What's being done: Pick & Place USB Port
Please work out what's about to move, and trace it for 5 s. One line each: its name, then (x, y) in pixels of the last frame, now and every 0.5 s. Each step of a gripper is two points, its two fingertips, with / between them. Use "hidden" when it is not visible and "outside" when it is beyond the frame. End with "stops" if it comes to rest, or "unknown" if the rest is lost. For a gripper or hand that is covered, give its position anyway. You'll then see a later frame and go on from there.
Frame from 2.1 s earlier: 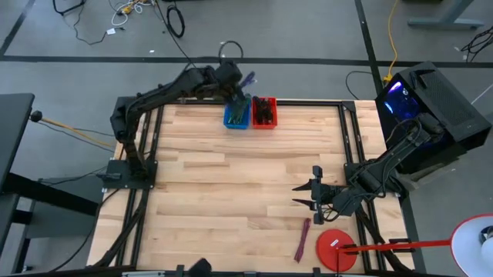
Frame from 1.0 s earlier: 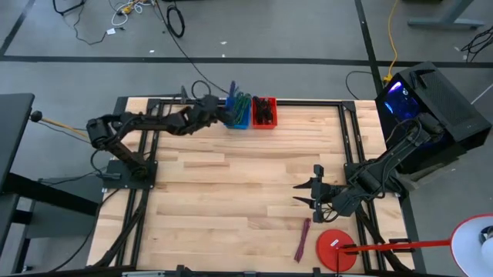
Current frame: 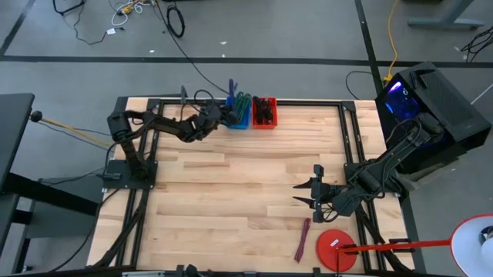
blue bundled cable: (232, 95) (233, 97) (233, 98) (233, 98) (232, 100) (232, 108) stops
robot's left gripper: (231, 106)/(231, 106) (231, 107)/(231, 107) (232, 109)/(232, 109) (233, 109)/(233, 110) (231, 107)/(234, 108) (232, 108)/(236, 109) (256, 125)/(258, 128) (262, 178)/(263, 183) (260, 187)/(261, 192) stops
robot's right gripper: (293, 197)/(293, 188) (293, 197)/(293, 188) (293, 197)/(293, 188) (293, 197)/(293, 188) (293, 197)/(293, 188) (293, 197)/(293, 188) (293, 197)/(293, 188) (294, 198)/(294, 190) (300, 219)/(299, 213) (307, 217)/(307, 211) (306, 217)/(306, 209)

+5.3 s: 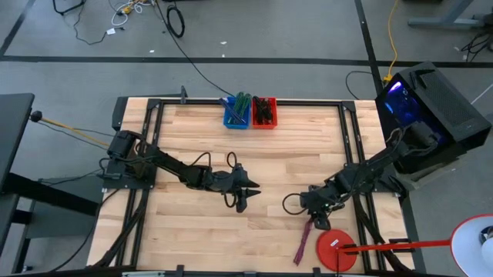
maroon bundled cable: (303, 242) (303, 242) (302, 242) (301, 241) (296, 232) (276, 200) (264, 178) (262, 172) (261, 171) (260, 169) (257, 164)
robot's left gripper: (260, 186)/(261, 192) (260, 186)/(261, 192) (260, 186)/(261, 192) (260, 186)/(261, 192) (260, 186)/(261, 192) (261, 183)/(262, 188) (264, 172)/(266, 178) (263, 168)/(265, 174) (262, 165)/(264, 170) (263, 172)/(265, 177) (262, 170)/(263, 171)
robot's right gripper: (309, 222)/(308, 214) (309, 223)/(309, 216) (307, 225)/(307, 217) (306, 224)/(306, 223) (302, 218)/(302, 218) (285, 185)/(285, 185) (274, 161)/(274, 161) (271, 160)/(271, 160) (271, 160)/(271, 160) (265, 161)/(265, 161) (265, 161)/(265, 160)

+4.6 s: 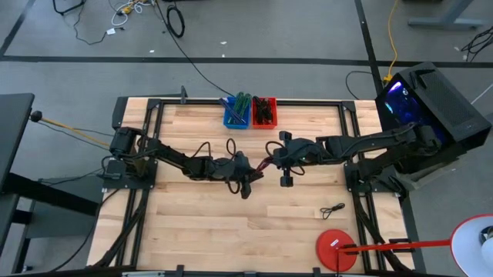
maroon bundled cable: (260, 168) (257, 163) (254, 154) (244, 110) (235, 101) (238, 102) (240, 104) (241, 105) (242, 106) (243, 108) hidden
robot's left gripper: (263, 173)/(264, 176) (261, 168)/(262, 169) (258, 157)/(259, 158) (249, 118)/(249, 118) (238, 106)/(239, 106) (240, 104)/(241, 105) (242, 109)/(243, 110) (242, 109)/(243, 110) (242, 106)/(245, 107) (244, 101)/(249, 103) (265, 108)/(268, 111)
robot's right gripper: (265, 161)/(265, 161) (266, 160)/(266, 159) (281, 142)/(284, 134) (277, 182)/(277, 176) (276, 191)/(276, 186) stops

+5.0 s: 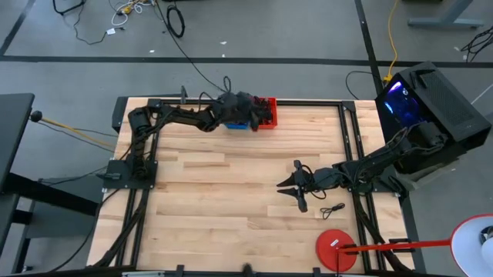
robot's left gripper: (265, 108)/(268, 111) (272, 159)/(270, 162) (259, 179)/(258, 181) (232, 186)/(231, 187) (230, 189)/(229, 190) (225, 183)/(224, 184) (207, 172)/(206, 174) (194, 161)/(193, 163) (168, 140)/(168, 142) (133, 130)/(132, 132) (100, 131)/(99, 133)
robot's right gripper: (277, 191)/(277, 186) (275, 179)/(275, 174) (275, 159)/(275, 154) (275, 143)/(276, 139) (276, 138)/(277, 134) (283, 134)/(284, 130) (308, 136)/(308, 131) (310, 143)/(310, 139) (320, 139)/(321, 134) (320, 143)/(320, 139) (320, 144)/(320, 139)

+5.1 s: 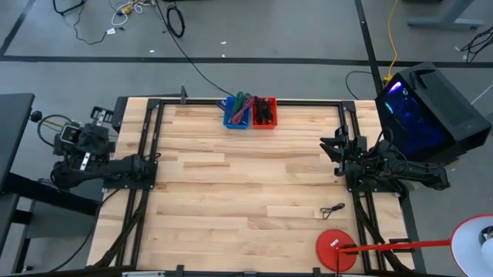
robot's left gripper: (94, 132)/(93, 134) (119, 138)/(118, 140) (186, 157)/(186, 158) (192, 163)/(192, 164) stops
robot's right gripper: (320, 144)/(320, 139) (320, 144)/(320, 139) (320, 144)/(320, 139) (318, 145)/(318, 140) (306, 161)/(306, 156) stops

